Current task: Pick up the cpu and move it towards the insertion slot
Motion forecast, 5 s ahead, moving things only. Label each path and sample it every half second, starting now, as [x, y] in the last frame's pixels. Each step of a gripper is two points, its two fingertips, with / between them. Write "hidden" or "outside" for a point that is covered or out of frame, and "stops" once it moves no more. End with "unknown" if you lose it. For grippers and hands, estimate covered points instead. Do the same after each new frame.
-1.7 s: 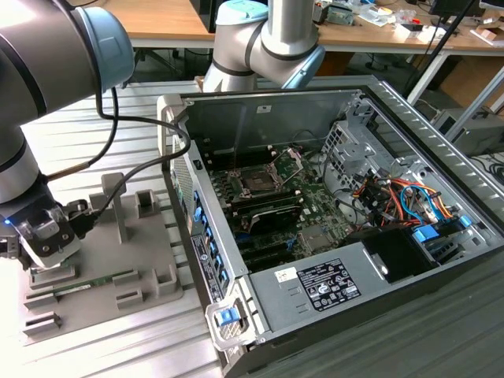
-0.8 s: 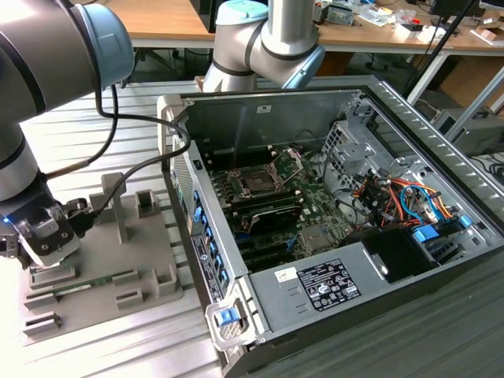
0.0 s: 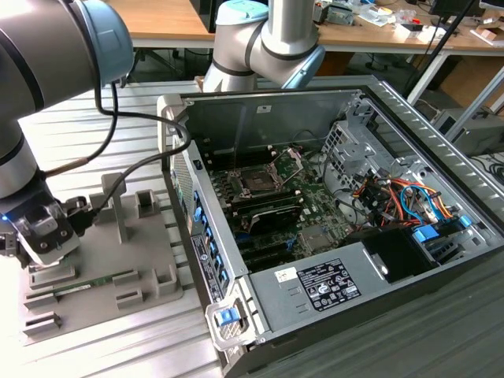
square silver CPU: [47, 258] [46, 256] [43, 253] [43, 252] [42, 250] [41, 249] [40, 247] [39, 245] [38, 243] [36, 240] [34, 238]
gripper: [67, 253]/[32, 263] [67, 252]/[31, 262] [65, 248]/[28, 258] [64, 247]/[28, 256] [64, 245]/[27, 255] [63, 243]/[25, 253] [62, 242]/[24, 252] [61, 240]/[23, 250] [60, 238]/[22, 248] [59, 235]/[20, 245] [58, 233]/[18, 243]

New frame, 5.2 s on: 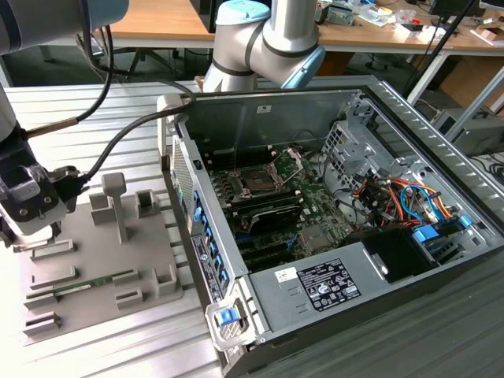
square silver CPU: [33, 237] [32, 234] [30, 232] [28, 230] [27, 227] [25, 225] [24, 223] [22, 220] [19, 217] [17, 213] [15, 209]
gripper: [57, 232]/[18, 242] [56, 230]/[16, 240] [55, 227]/[15, 237] [54, 226]/[13, 236] [53, 223]/[12, 233] [52, 221]/[11, 231] [51, 219]/[9, 229] [50, 216]/[7, 226] [48, 213]/[5, 223] [47, 210]/[3, 220] [45, 207]/[1, 217]

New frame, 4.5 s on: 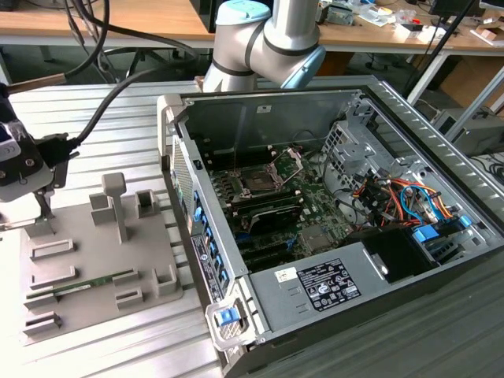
square silver CPU: [17, 213] [15, 209] [13, 206] [11, 202] [9, 198] [6, 194] [4, 190] [2, 186] [0, 180] stops
gripper: [47, 210]/[3, 220] [45, 207]/[1, 217] [44, 204]/outside [42, 199]/outside [40, 196]/outside [38, 193]/outside [37, 190]/outside [35, 186]/outside [32, 180]/outside stops

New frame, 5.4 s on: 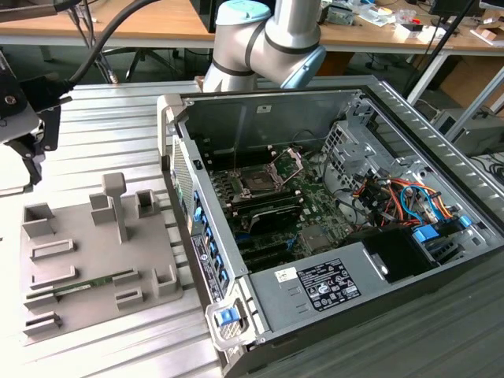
square silver CPU: [4, 178] [20, 176] [35, 174] [51, 172] [67, 169] [81, 168] [94, 166] [108, 165] [122, 163] [137, 161] [151, 159]
gripper: [36, 179]/outside [48, 177]/outside [64, 175]/[17, 184] [79, 173]/[34, 181] [93, 171]/[48, 179] [105, 169]/[62, 177] [119, 167]/[77, 175] [130, 165]/[90, 173] [140, 164]/[100, 172] [152, 162]/[113, 170] [169, 160]/[132, 167]

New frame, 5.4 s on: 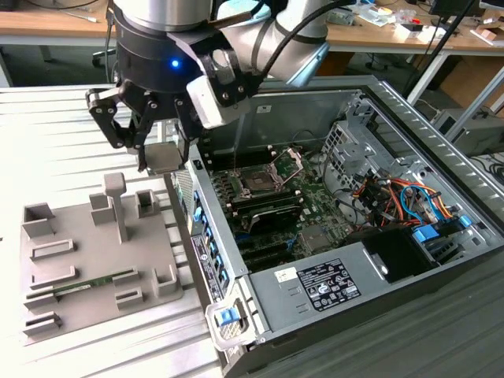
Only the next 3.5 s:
square silver CPU: [163, 158] [181, 155] [195, 154] [207, 154] [217, 153] [226, 153] [236, 152] [243, 151]
gripper: [181, 158]/[145, 165] [197, 156]/[163, 163] [210, 155]/[176, 161] [220, 154]/[188, 160] [231, 155]/[200, 161] [241, 153]/[212, 159] [249, 151]/[221, 156] [255, 152]/[227, 157]

